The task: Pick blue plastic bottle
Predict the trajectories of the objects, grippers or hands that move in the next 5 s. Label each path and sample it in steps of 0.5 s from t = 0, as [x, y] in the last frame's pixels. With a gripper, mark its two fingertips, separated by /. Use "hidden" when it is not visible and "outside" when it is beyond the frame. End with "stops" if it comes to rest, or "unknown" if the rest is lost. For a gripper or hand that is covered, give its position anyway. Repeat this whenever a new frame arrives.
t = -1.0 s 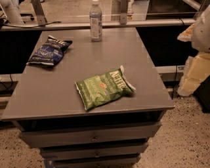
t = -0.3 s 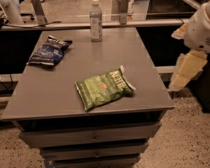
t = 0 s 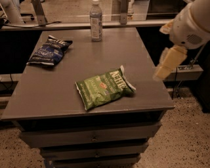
clear plastic water bottle: [96, 21] [96, 21] [96, 21] [96, 21] [96, 21] [96, 21] [96, 21] [96, 21] [96, 21] [97, 19] [98, 17]
robot gripper: [156, 78]/[161, 30] [134, 63]/[144, 24] [117, 52]/[132, 20] [118, 52]/[133, 20] [110, 45]/[127, 16] [98, 35]/[118, 11] [91, 26]/[113, 5] [88, 24]/[110, 5] [86, 24]/[106, 9] [89, 20]/[97, 13] [90, 17]/[97, 10]

